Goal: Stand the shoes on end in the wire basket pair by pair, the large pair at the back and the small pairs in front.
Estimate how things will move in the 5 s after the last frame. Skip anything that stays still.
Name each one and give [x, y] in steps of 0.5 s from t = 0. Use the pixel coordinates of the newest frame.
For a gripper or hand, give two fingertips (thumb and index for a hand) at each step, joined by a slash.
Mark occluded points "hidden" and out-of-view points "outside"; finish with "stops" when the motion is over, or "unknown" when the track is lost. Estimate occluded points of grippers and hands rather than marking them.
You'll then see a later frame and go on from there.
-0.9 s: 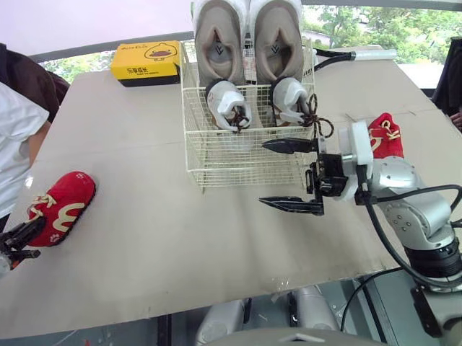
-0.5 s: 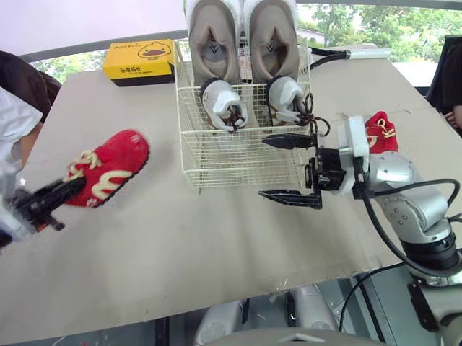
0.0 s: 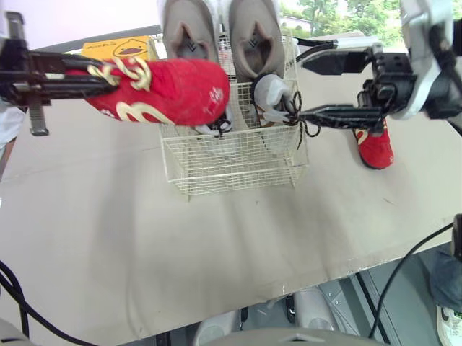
small red shoe: [153, 92] [256, 146] [256, 153] [255, 152] [253, 152] [244, 144] [234, 135] [227, 130] [222, 127] [217, 125] [220, 142]
left gripper: [114, 66]/[120, 86] [231, 110]/[219, 125] [239, 119]/[223, 132] [238, 116]/[223, 129] [238, 117]/[225, 130] [231, 128]/[226, 136] [224, 139]/[227, 143] [217, 143]/[225, 146] [212, 138]/[219, 145] [207, 132]/[213, 143] [193, 137]/[206, 163]
right gripper: [301, 64]/[296, 116] [250, 97]/[243, 121] [249, 127]/[247, 134] [251, 127]/[249, 135] [256, 126]/[252, 139] [253, 122]/[249, 133] [251, 118]/[246, 126] [260, 119]/[253, 131] [289, 128]/[277, 153] [318, 138]/[301, 176] [325, 135]/[306, 172]

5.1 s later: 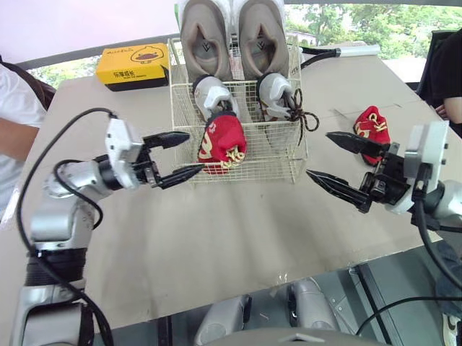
small red shoe: [222, 143] [250, 141] [288, 140] [304, 139] [295, 138] stops
small red shoe: [373, 136] [394, 147] [438, 170] [455, 180] [445, 170] [442, 170] [441, 167] [441, 163] [422, 69] [376, 101] [349, 133]
left gripper: [191, 136]/[205, 166] [162, 115]/[170, 131] [220, 155]/[218, 179] [246, 166]/[252, 201] [278, 158]/[287, 197] [289, 151]/[301, 193] [291, 152]/[304, 194] [291, 155]/[303, 197] [279, 141]/[295, 175] [266, 147]/[277, 184] [256, 154]/[268, 190]
right gripper: [326, 134]/[306, 171] [321, 138]/[303, 174] [344, 144]/[322, 173] [385, 158]/[357, 179] [440, 170]/[408, 181] [439, 162]/[431, 166] [443, 159]/[440, 163] [449, 158]/[447, 162] [441, 74]/[435, 78] [393, 112]/[380, 115] [370, 144]/[337, 157]
human hand on the left: outside outside outside [80, 178]/[78, 190] [65, 186]/[62, 199] [64, 187]/[59, 201] stops
human hand on the right: outside outside outside [52, 5]/[33, 16] [32, 9]/[13, 22] [26, 10]/[6, 22] [26, 10]/[5, 22] [27, 10]/[7, 22] [30, 12]/[10, 24] [30, 13]/[9, 25] [35, 16]/[15, 28]

